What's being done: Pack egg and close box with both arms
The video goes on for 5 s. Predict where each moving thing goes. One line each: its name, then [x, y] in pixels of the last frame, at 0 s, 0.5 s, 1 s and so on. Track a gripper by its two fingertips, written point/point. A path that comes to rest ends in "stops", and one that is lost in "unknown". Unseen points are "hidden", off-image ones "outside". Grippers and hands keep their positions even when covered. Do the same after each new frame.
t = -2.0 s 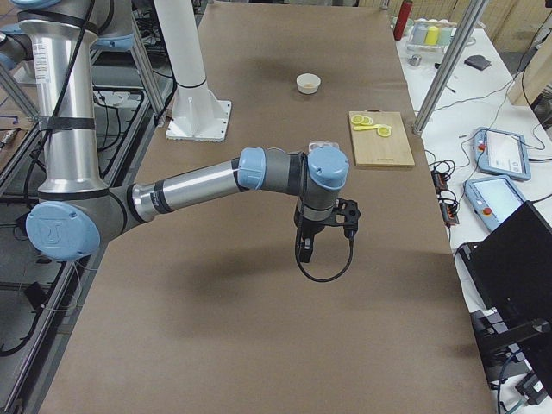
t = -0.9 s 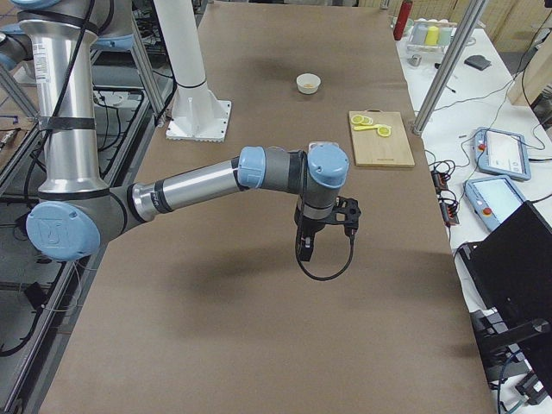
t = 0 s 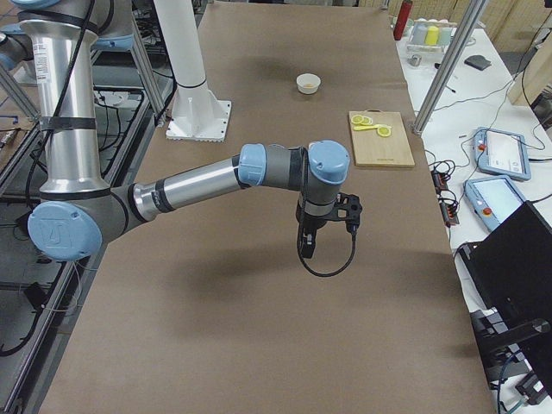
robot's left gripper: outside outside outside outside outside [340, 11]/[338, 19] [328, 32]/[330, 40] [318, 55]/[319, 64] [313, 66]/[313, 74] [313, 74]/[312, 81] [311, 77]/[310, 85]
robot's right gripper: [306, 226]/[304, 255] [306, 225]/[304, 254] [306, 223]/[305, 252] [307, 220]/[305, 249] [307, 215]/[305, 244] [306, 215]/[304, 244] [307, 214]/[305, 243] stops

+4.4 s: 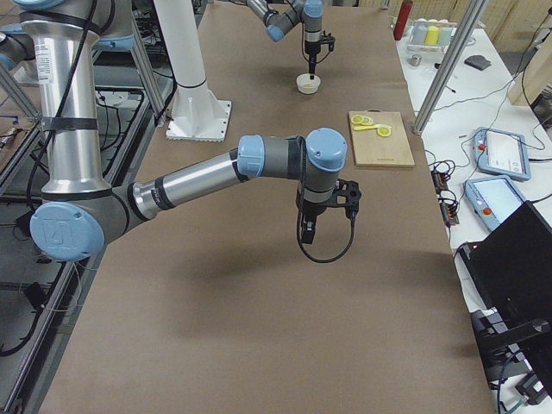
robot's left gripper: [313, 72]/[312, 80] [311, 77]/[310, 84] [309, 80]/[308, 87] [309, 81]/[308, 89] [309, 83]/[307, 90] [306, 84]/[305, 92] [305, 85]/[304, 93] [305, 86]/[304, 93] [305, 87]/[304, 93] [305, 88]/[304, 92] [310, 81]/[310, 86]

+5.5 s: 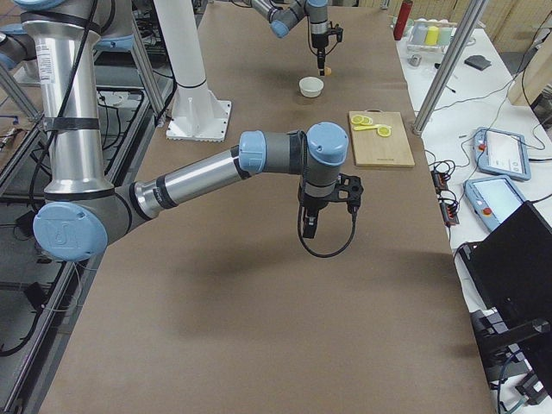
brown egg: [328, 71] [329, 91] [329, 106] hidden hidden hidden hidden hidden hidden hidden hidden
robot's left gripper: [323, 73]/[322, 78] [331, 90]/[332, 94] [324, 116]/[324, 119] [319, 135]/[319, 139] [319, 139]/[320, 143] stops

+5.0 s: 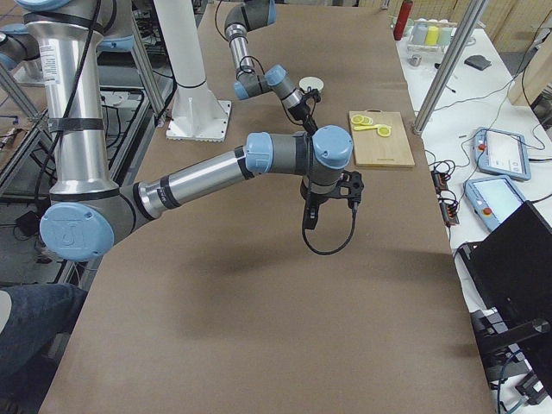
robot's left gripper: [320, 137]/[321, 145] [323, 135]/[324, 142] [335, 121]/[336, 128] [336, 87]/[337, 94] [335, 47]/[336, 55] [338, 29]/[339, 36] stops
robot's right gripper: [310, 196]/[308, 224] [310, 195]/[308, 224] [314, 190]/[312, 219] [320, 185]/[320, 213] [328, 190]/[330, 216] [335, 197]/[336, 212] [333, 190]/[333, 190] [331, 175]/[331, 175] [330, 166]/[330, 166] [328, 160]/[328, 160] [324, 143]/[324, 143]

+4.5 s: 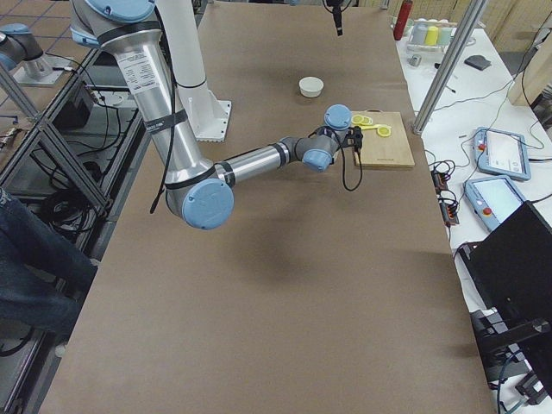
robot's left gripper: [340, 31]/[340, 38] [340, 30]/[341, 37] [341, 28]/[342, 35] [340, 28]/[341, 35] [340, 27]/[341, 34] [342, 13]/[342, 22] outside/[337, 6] outside outside stops
robot's right gripper: [328, 159]/[328, 159] [323, 142]/[323, 142] [320, 127]/[320, 127] [330, 127]/[330, 127] [348, 140]/[347, 147] [347, 176]/[351, 197] [328, 212]/[333, 237] [306, 241]/[309, 269] [305, 251]/[308, 281] [325, 245]/[329, 275] [328, 245]/[332, 275]

